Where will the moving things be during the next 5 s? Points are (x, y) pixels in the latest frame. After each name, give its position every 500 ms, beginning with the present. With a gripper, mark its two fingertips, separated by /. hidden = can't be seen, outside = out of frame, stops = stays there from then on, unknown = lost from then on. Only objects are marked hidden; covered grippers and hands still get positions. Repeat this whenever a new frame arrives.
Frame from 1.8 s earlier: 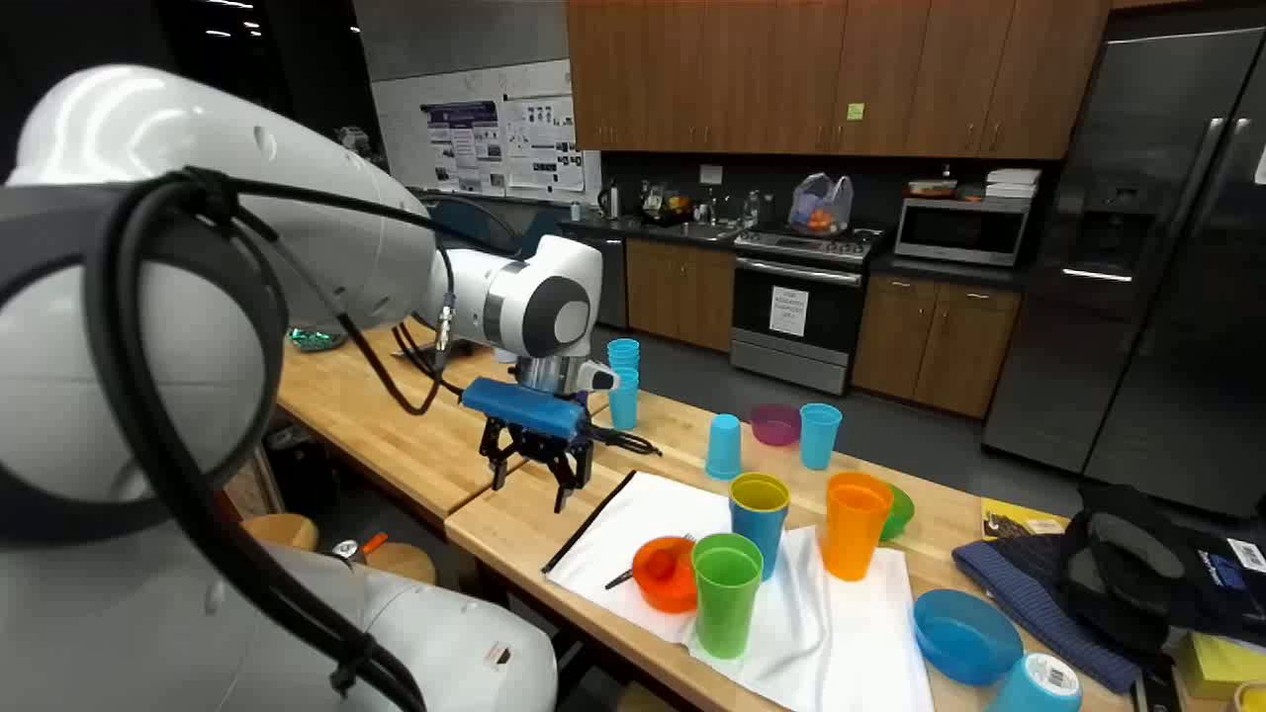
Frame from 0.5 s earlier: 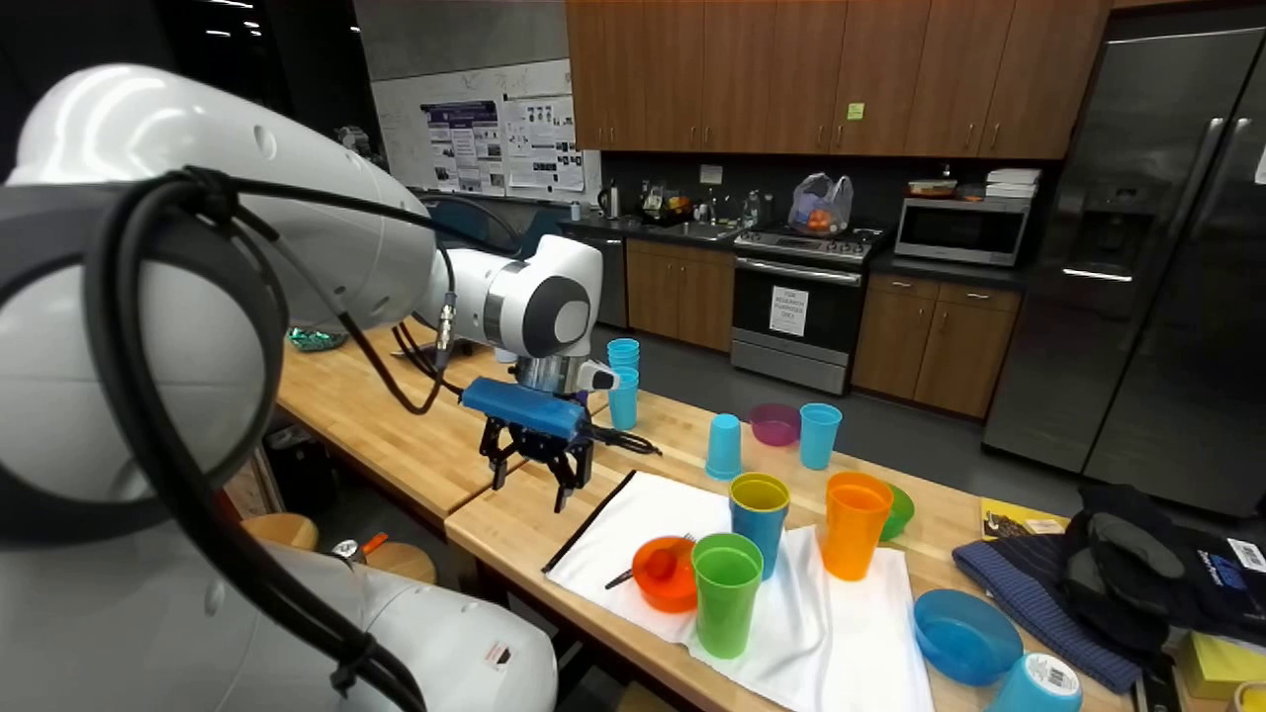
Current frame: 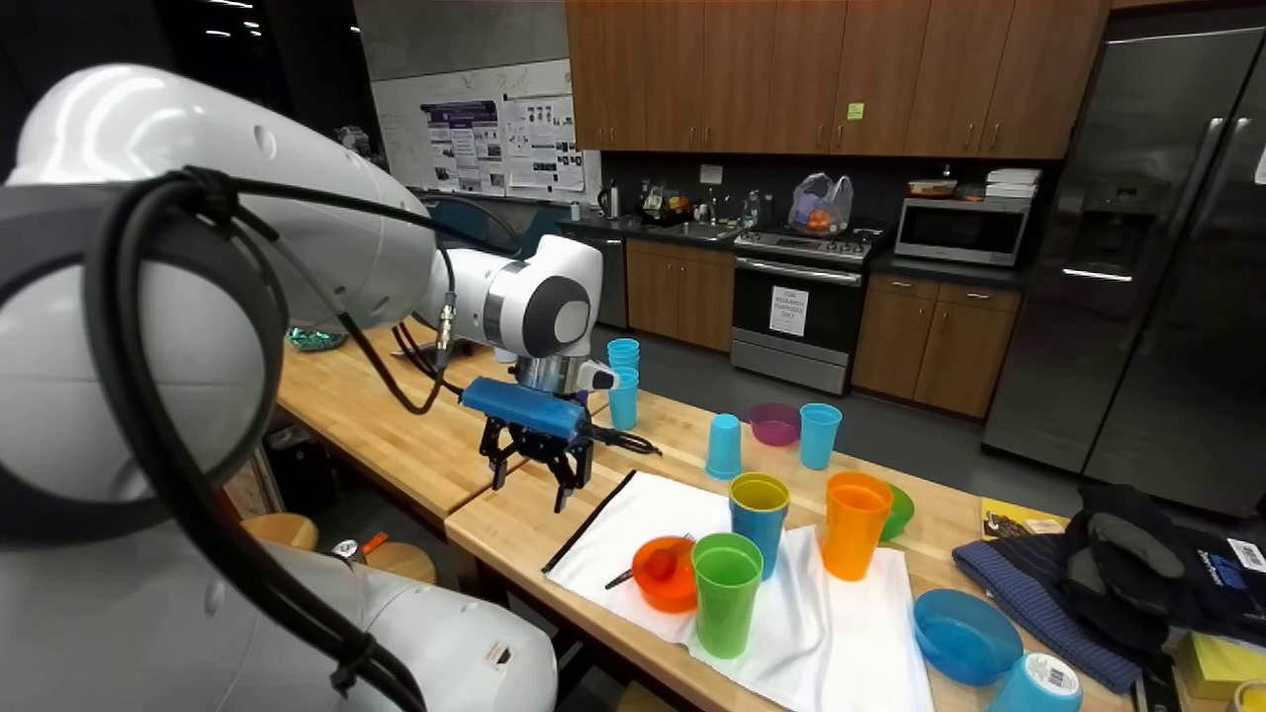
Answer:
gripper: (559, 511)/(503, 491) (559, 511)/(503, 491) (625, 542)/(555, 536) (686, 424)/(624, 438) (683, 370)/(633, 389) (683, 366)/(639, 384) (681, 356)/(646, 378) (671, 323)/(656, 347) (637, 316)/(639, 339) (619, 339)/(636, 357) (639, 357)/(655, 373)

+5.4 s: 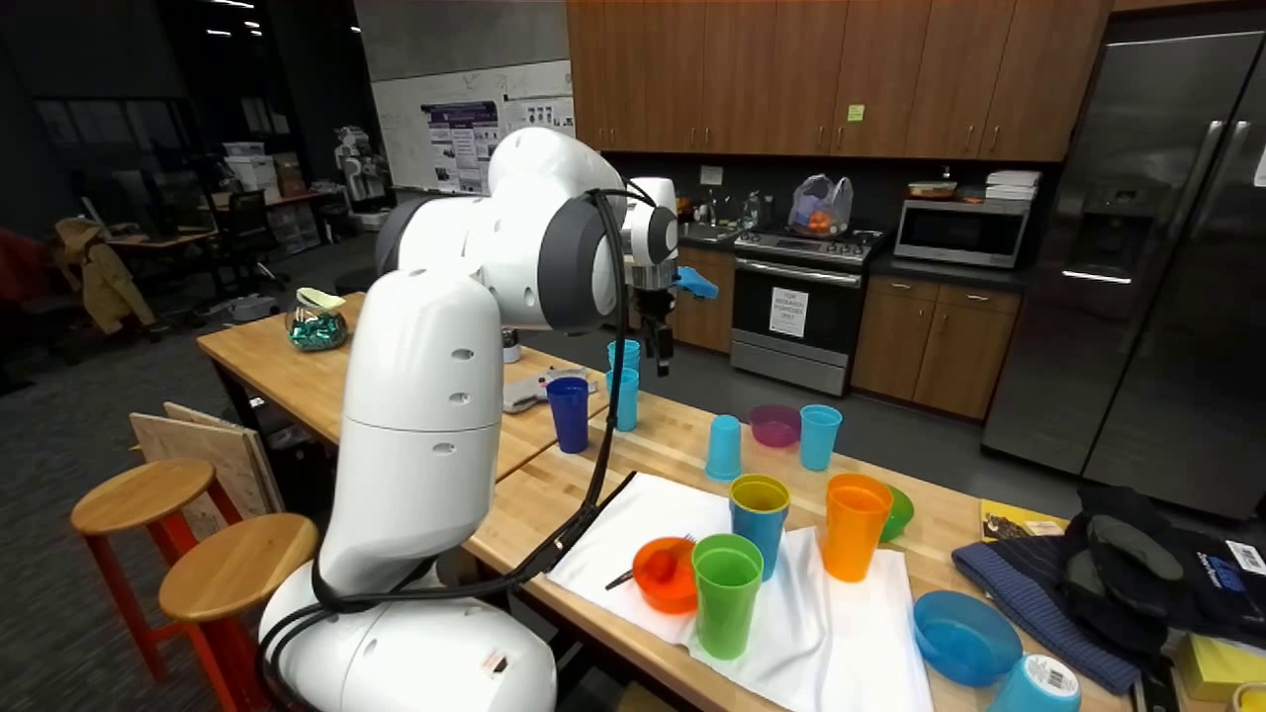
gripper: (652, 359)/(663, 376) (650, 351)/(659, 369) (624, 364)/(635, 380) (618, 372)/(629, 387) (626, 374)/(635, 390) (629, 372)/(635, 389) (629, 370)/(633, 387) (629, 375)/(632, 393) (620, 381)/(624, 399) (615, 393)/(617, 403) (623, 393)/(623, 395)

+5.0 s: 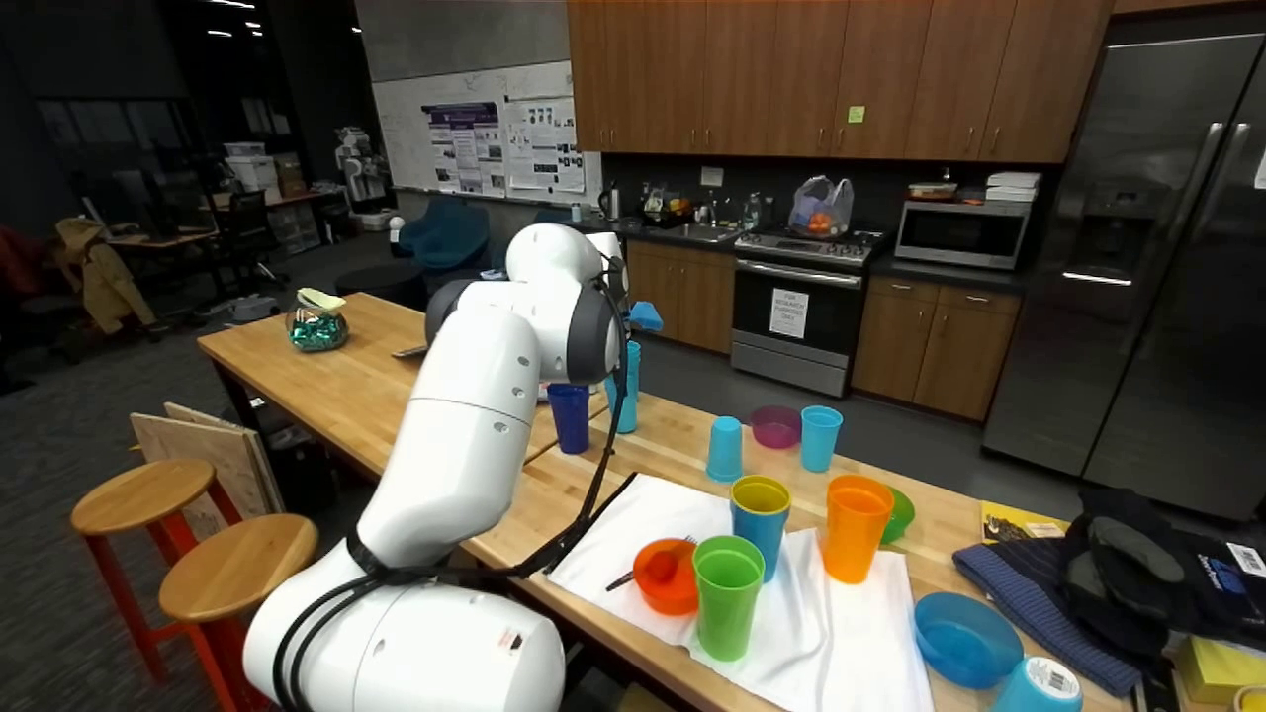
light blue plastic cup: (621, 401) (626, 373) (639, 336) (657, 316) (645, 341) (629, 344) (599, 375) (573, 398) (551, 409) (529, 422) (524, 426)
gripper: (623, 393)/(623, 395) (626, 382)/(626, 383) (642, 322)/(642, 323) (659, 306)/(659, 308) (638, 337)/(637, 338) (629, 335)/(628, 337) (610, 365)/(608, 366) (568, 392)/(567, 393) (551, 395)/(550, 396) (527, 414)/(526, 415) (524, 417)/(524, 418)

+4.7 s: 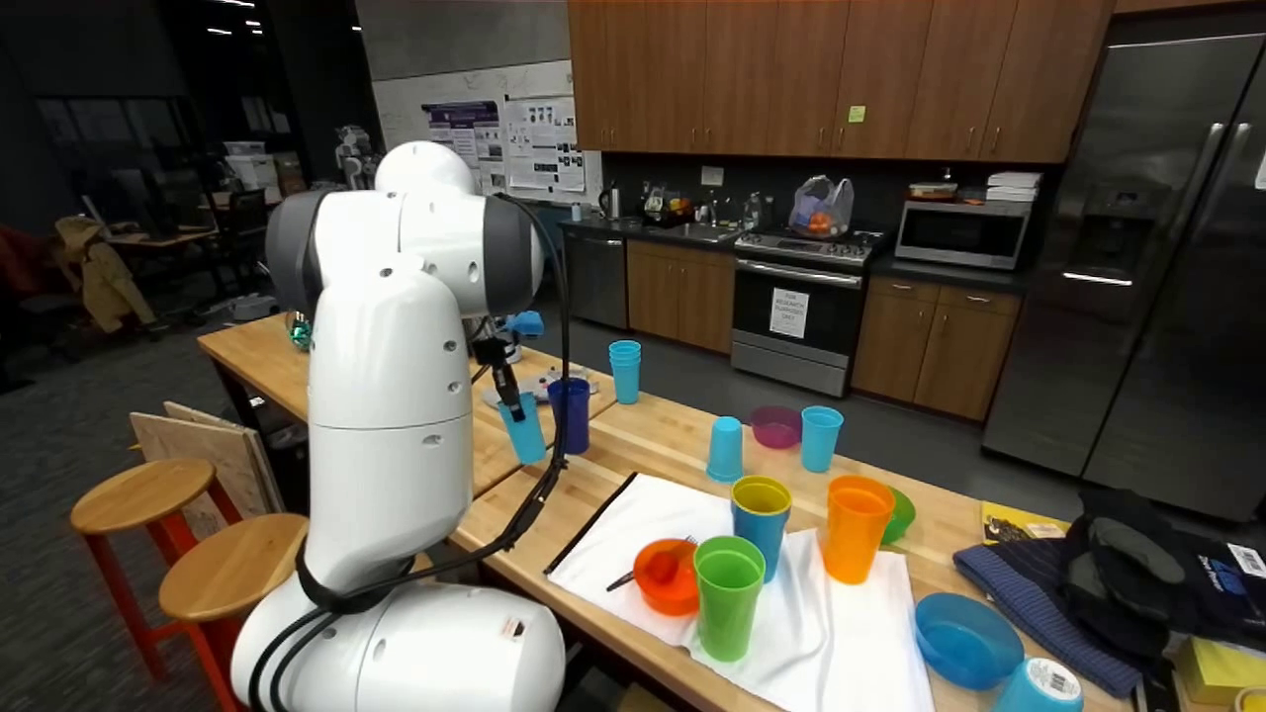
light blue plastic cup: (522, 427) (525, 425) (538, 419) (542, 423) (544, 423) (548, 429) (550, 429) (553, 438) (556, 448) stops
gripper: (522, 418)/(523, 419) (525, 413)/(526, 415) (538, 411)/(539, 413) (541, 415)/(541, 416) (544, 417)/(544, 418) (549, 422)/(549, 424) (550, 424)/(550, 426) (554, 434)/(554, 436) (555, 440)/(556, 446) (555, 440)/(556, 447) (546, 428)/(549, 443)

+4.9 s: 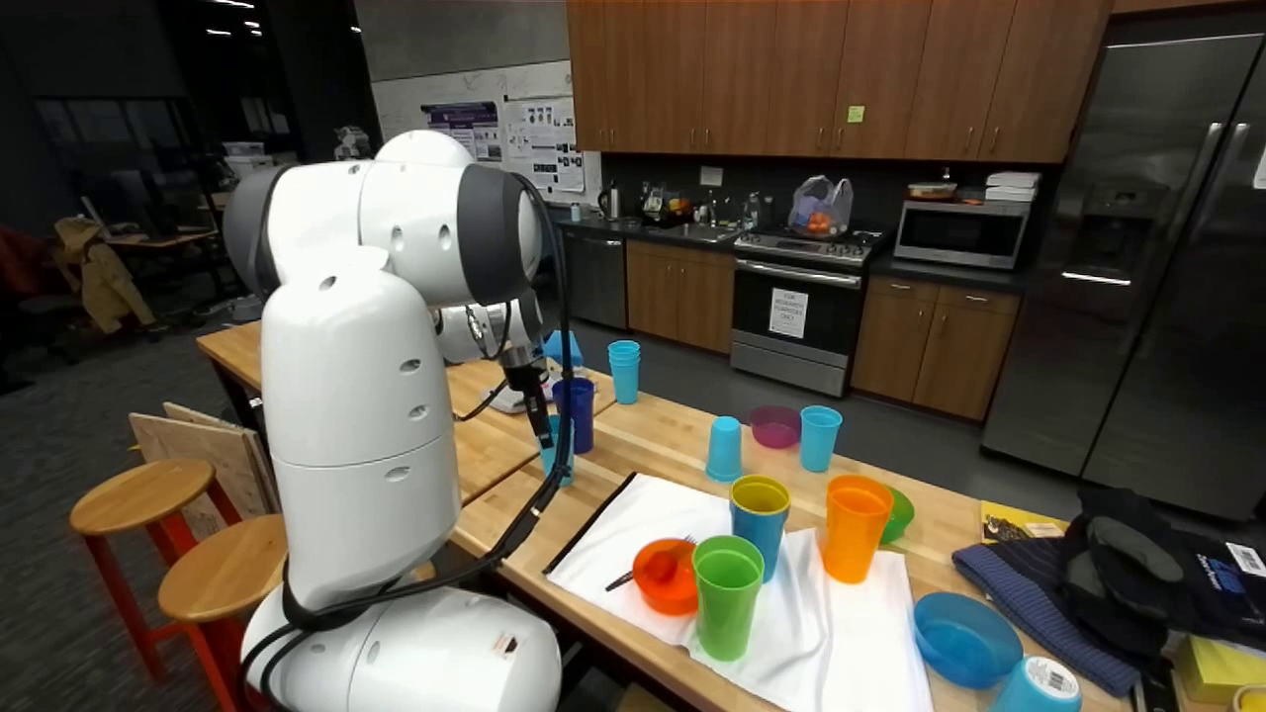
gripper: (548, 431)/(550, 445) (550, 389)/(556, 407) (598, 356)/(603, 378) (619, 360)/(628, 384) (600, 376)/(619, 394) (600, 383)/(624, 396) (581, 377)/(605, 394) (556, 383)/(579, 400) (560, 382)/(583, 399) (566, 381)/(589, 399) (547, 376)/(568, 395)

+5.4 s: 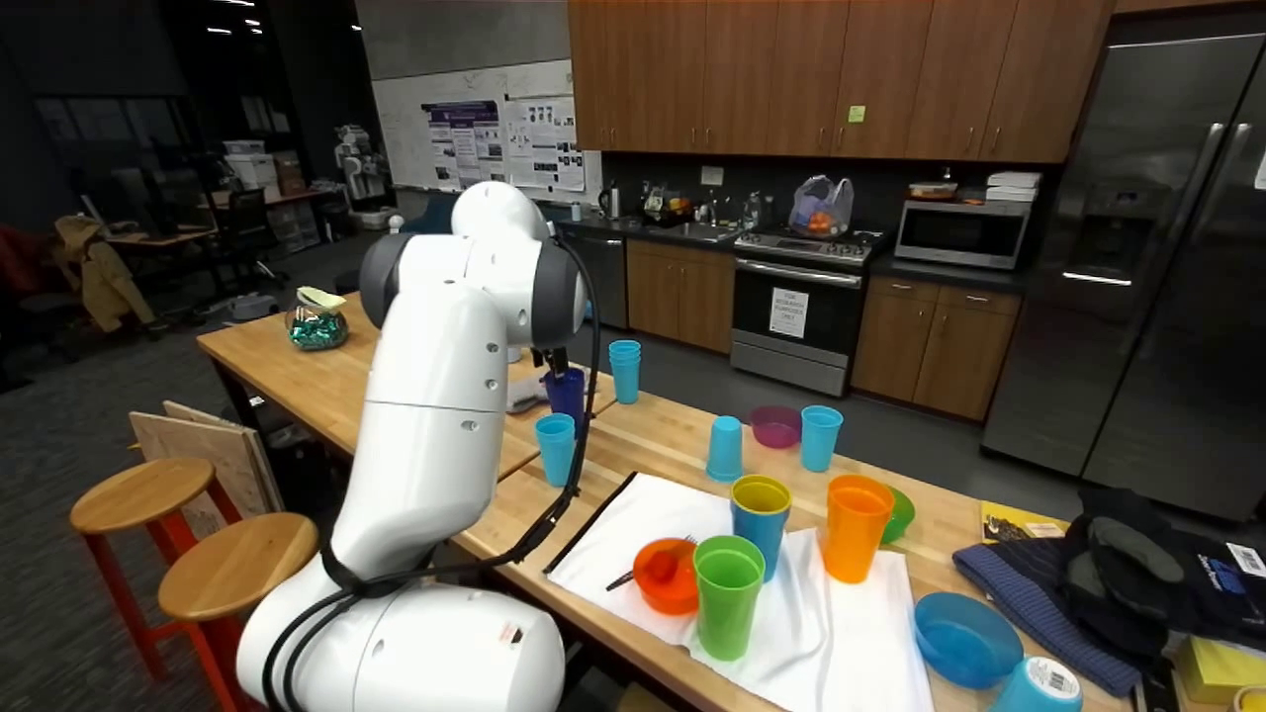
gripper: (541, 367)/(558, 384) (530, 358)/(541, 373) (542, 367)/(552, 381) (543, 370)/(553, 385) (543, 373)/(553, 388) (551, 389)/(561, 405) (551, 399)/(559, 417) (542, 389)/(547, 409) (545, 387)/(546, 408) (550, 393)/(548, 413) (559, 393)/(556, 412)

